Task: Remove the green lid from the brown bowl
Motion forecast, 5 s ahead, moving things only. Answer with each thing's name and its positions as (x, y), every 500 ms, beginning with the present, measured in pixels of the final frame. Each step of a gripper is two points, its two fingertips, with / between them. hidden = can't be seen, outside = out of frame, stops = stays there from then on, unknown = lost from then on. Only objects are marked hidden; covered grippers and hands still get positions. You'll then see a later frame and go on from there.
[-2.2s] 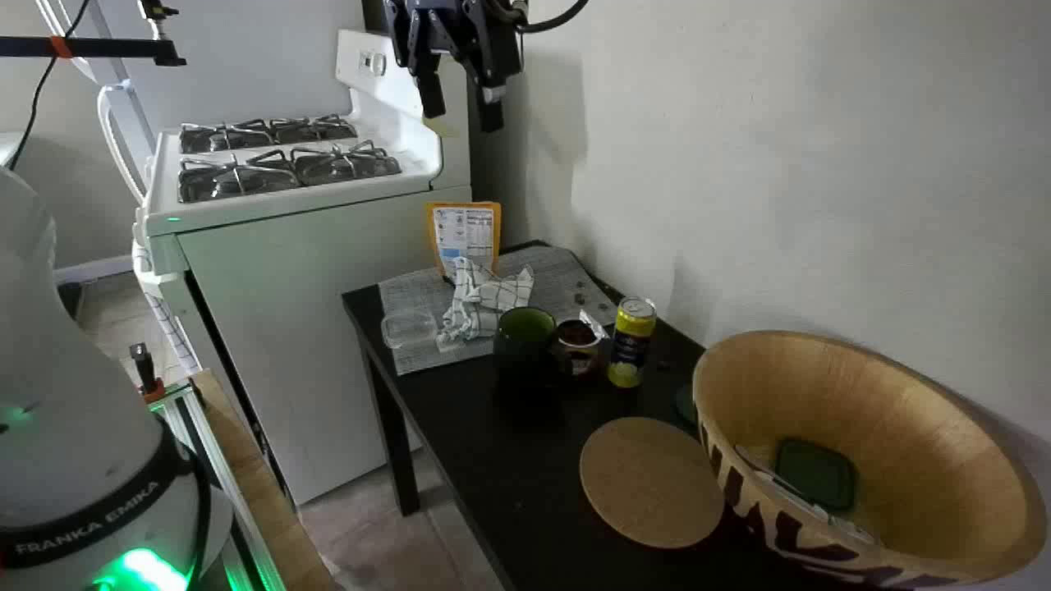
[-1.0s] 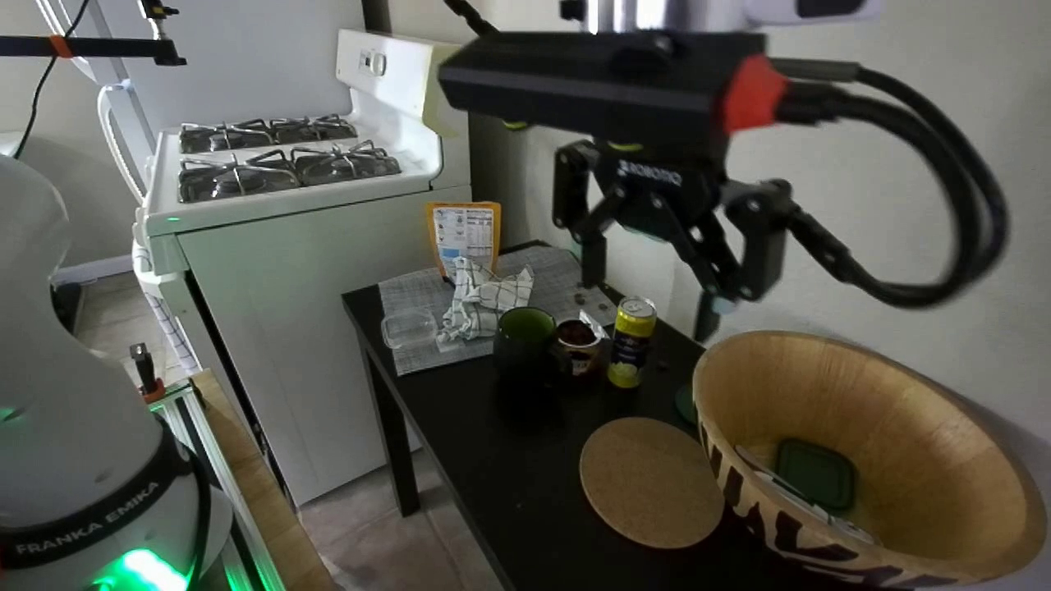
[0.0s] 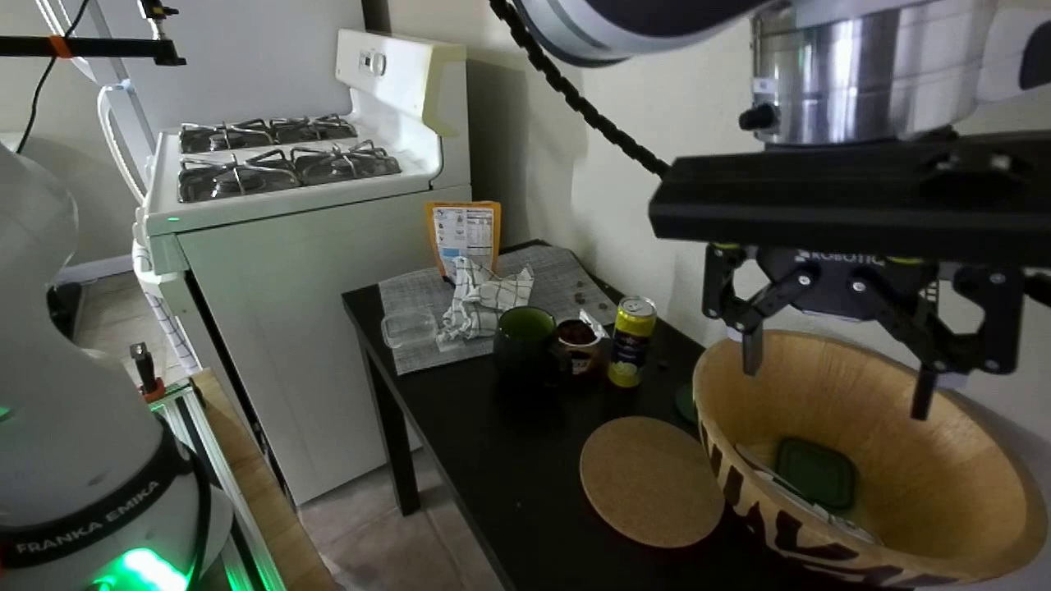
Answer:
gripper: (913, 408)/(758, 371) (938, 431)/(805, 397) (940, 424)/(815, 386) (887, 433)/(784, 403) (869, 455)/(780, 424) (846, 469)/(765, 438) (850, 491)/(771, 457) (863, 492)/(784, 461) (858, 474)/(780, 444) (844, 474)/(771, 444) (844, 487)/(772, 459)

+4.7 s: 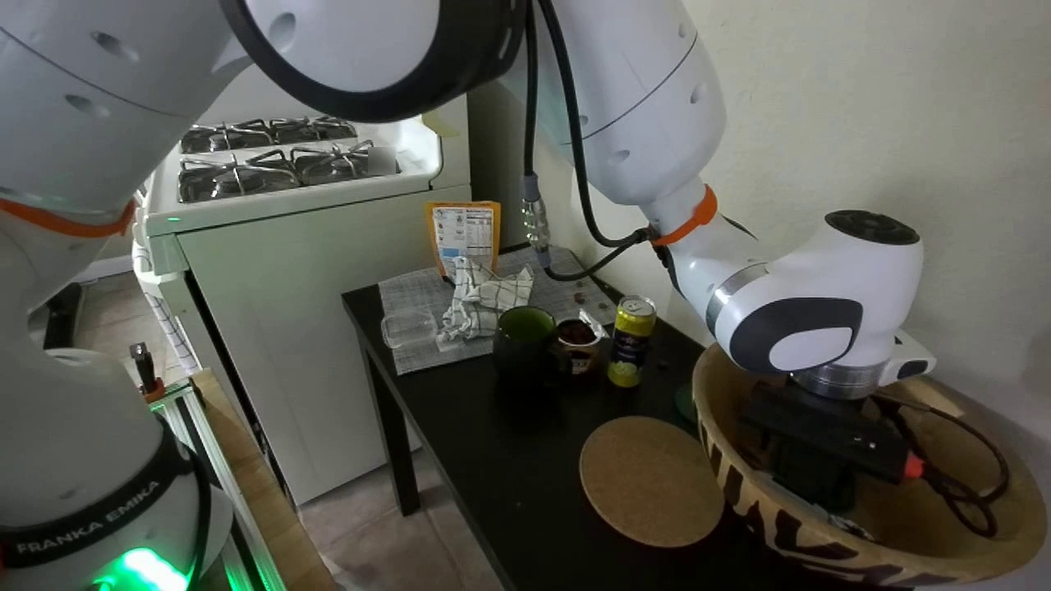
green lid: (815, 473) (824, 485) (851, 497) (850, 494) (870, 466) (845, 468) (820, 470) (796, 471) stops
gripper: (840, 479)/(768, 449) (846, 491)/(786, 469) (834, 490)/(803, 480) (821, 476)/(806, 471) (845, 442)/(831, 438) (843, 372)/(839, 371) (796, 300)/(795, 300) (777, 381)/(742, 371) (904, 478)/(803, 445) (888, 463)/(798, 441) (900, 442)/(810, 430)

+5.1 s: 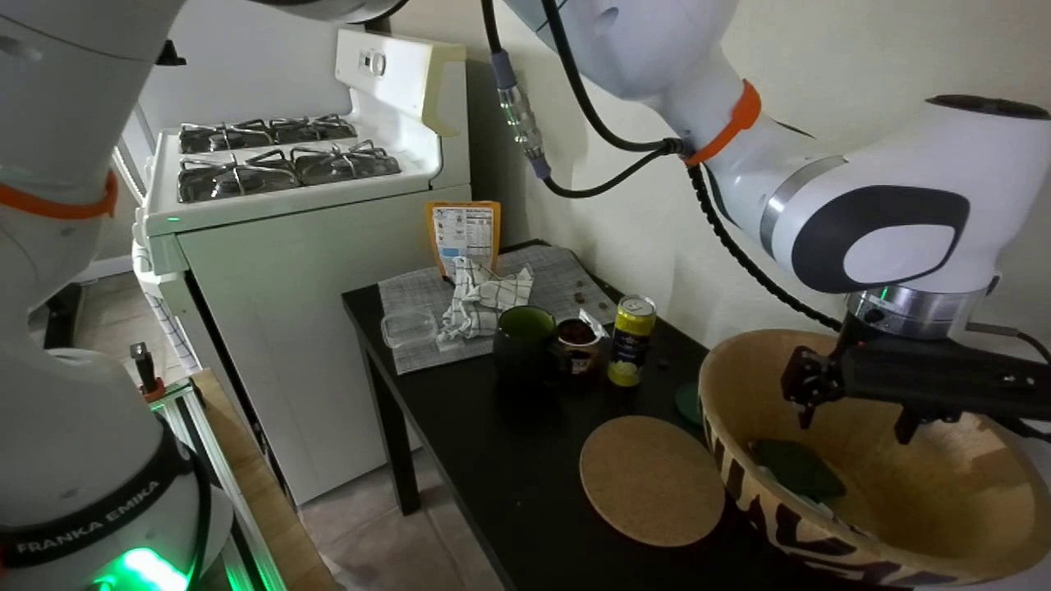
green lid: (796, 471) (796, 471) (796, 471) (796, 471) (801, 473) hidden hidden hidden (644, 140) (604, 155) (539, 181)
gripper: (897, 440)/(807, 428) (843, 458)/(761, 438) (826, 464)/(747, 448) (831, 482)/(751, 471) (830, 496)/(775, 490) (838, 495)/(829, 494) (858, 468)/(849, 468) (818, 382)/(809, 382) (717, 242)/(708, 243) (588, 194)/(582, 194) (550, 217)/(544, 216)

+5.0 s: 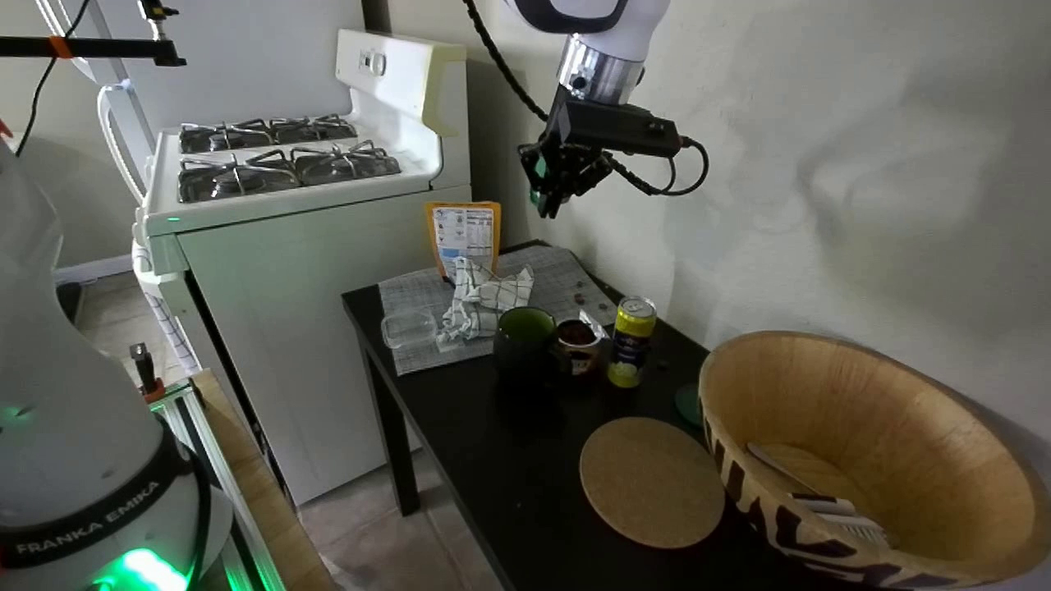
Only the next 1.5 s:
green lid: (539, 181) (502, 187) (466, 215) (503, 298)
gripper: (550, 217)/(544, 216) (519, 219)/(514, 219) (479, 249)/(475, 248) (503, 264)/(484, 258)

